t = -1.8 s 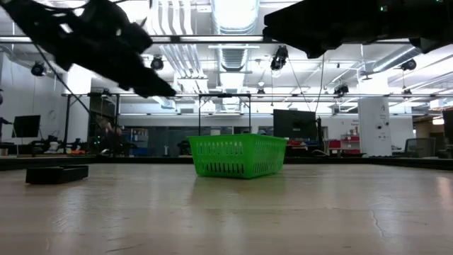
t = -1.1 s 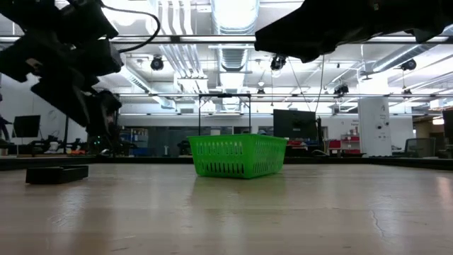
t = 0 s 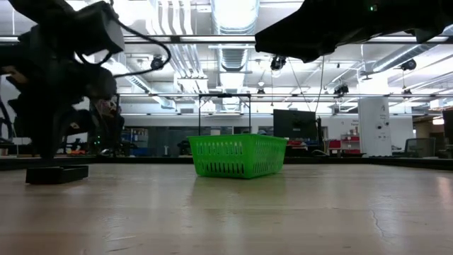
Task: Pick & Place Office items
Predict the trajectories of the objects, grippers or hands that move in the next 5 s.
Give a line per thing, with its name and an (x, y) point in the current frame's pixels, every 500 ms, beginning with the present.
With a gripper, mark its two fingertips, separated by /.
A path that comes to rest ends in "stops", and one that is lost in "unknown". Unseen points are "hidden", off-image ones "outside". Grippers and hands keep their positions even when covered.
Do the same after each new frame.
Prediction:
black rectangular box: (57, 174) (62, 174) (104, 174) (123, 173) (123, 173) (123, 173) (123, 173) (123, 173) (129, 172) (141, 169) (160, 143)
robot's left gripper: (49, 157)/(49, 157) (45, 172)/(45, 172) (89, 169)/(89, 169) (137, 155)/(137, 155) (129, 145)/(120, 144) (136, 150)/(109, 147) (136, 169)/(111, 172) (137, 180)/(113, 185) (136, 179)/(124, 182) (148, 174)/(137, 176) (168, 149)/(161, 150)

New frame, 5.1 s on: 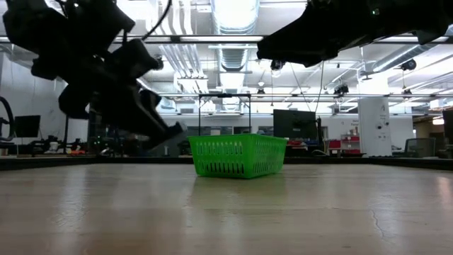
black rectangular box: (163, 137) (186, 101) (200, 95) (221, 113) (227, 138) (228, 147) (228, 154) stops
robot's left gripper: (171, 139)/(165, 140) (192, 102)/(189, 101) (203, 94)/(200, 93) (228, 111)/(225, 111) (229, 139)/(226, 140) (233, 131)/(227, 131) (228, 126)/(222, 127) (155, 122)/(154, 122) (58, 110)/(58, 110) outside outside

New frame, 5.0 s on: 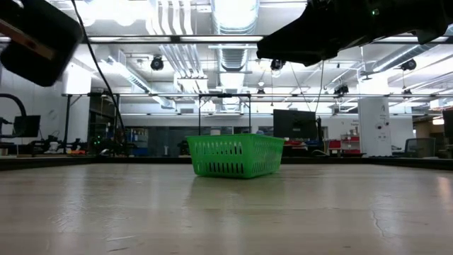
white rectangular box: hidden hidden hidden hidden hidden (84, 205) (194, 192) stops
robot's left gripper: outside outside outside outside outside (3, 218)/(2, 218) (170, 178)/(170, 178) (177, 141)/(171, 145) (150, 104)/(142, 107) (141, 99)/(135, 102) (142, 95)/(138, 99)
robot's right gripper: (257, 48)/(257, 55) (258, 50)/(258, 57) (258, 48)/(258, 55) (259, 49)/(259, 56) (269, 26)/(271, 34) (276, 22)/(280, 29) (277, 28)/(279, 37) (282, 32)/(280, 50) (259, 67)/(263, 84) (216, 118)/(231, 129) (184, 111)/(212, 136)

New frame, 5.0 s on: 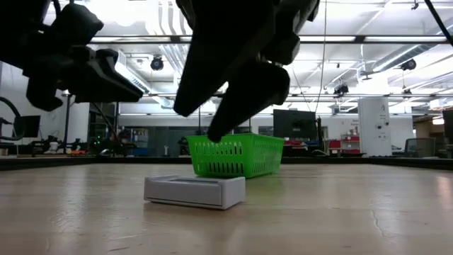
white rectangular box: (195, 192) (195, 192) (195, 192) (194, 191) (194, 190) (180, 188) (152, 162) (141, 106) (131, 51) (157, 38) (221, 78)
robot's right gripper: (184, 111)/(212, 136) (180, 143)/(212, 161) (176, 191)/(212, 195) (184, 212)/(211, 208) (202, 235)/(215, 230) (198, 231)/(211, 226) (98, 140)/(117, 142) (15, 42)/(45, 55) outside (137, 34)/(151, 44) (207, 82)/(220, 83)

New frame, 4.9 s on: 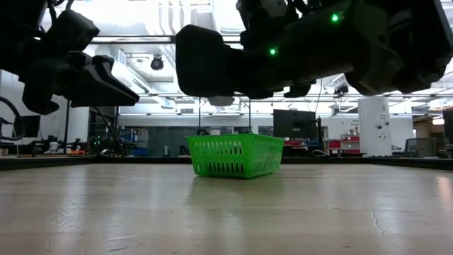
white rectangular box: (221, 79) (220, 72) (226, 129) (239, 147) stops
robot's left gripper: (139, 98)/(135, 102) (139, 98)/(135, 102) (138, 99)/(134, 103) (138, 99)/(134, 103) (138, 99)/(134, 103) (138, 99)/(134, 102) (138, 99)/(134, 103) (139, 92)/(135, 95) (112, 52)/(102, 50) (91, 49)/(80, 46) (90, 52)/(80, 49)
robot's right gripper: (206, 82)/(219, 84) (210, 73)/(222, 73) (216, 123)/(225, 126) (238, 147)/(245, 149) (239, 148)/(246, 150) (232, 147)/(248, 151) (219, 131)/(235, 135) (171, 53)/(188, 59) outside outside outside

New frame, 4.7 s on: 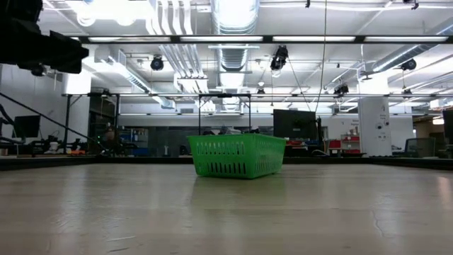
robot's left gripper: (89, 52)/(78, 49) (93, 52)/(83, 49) (98, 40)/(90, 34) (98, 39)/(91, 32) (98, 36)/(91, 30) (98, 37)/(91, 32) (99, 46)/(93, 43) (101, 33)/(95, 30) (102, 40)/(96, 36) (108, 53)/(104, 50) (107, 42)/(101, 37)
robot's right gripper: outside outside outside (402, 3)/(366, 20) (333, 51)/(326, 60) (336, 46)/(329, 57) (328, 52)/(326, 60) (341, 22)/(339, 24) (371, 28)/(371, 28) (372, 48)/(372, 48) (372, 35)/(372, 35)

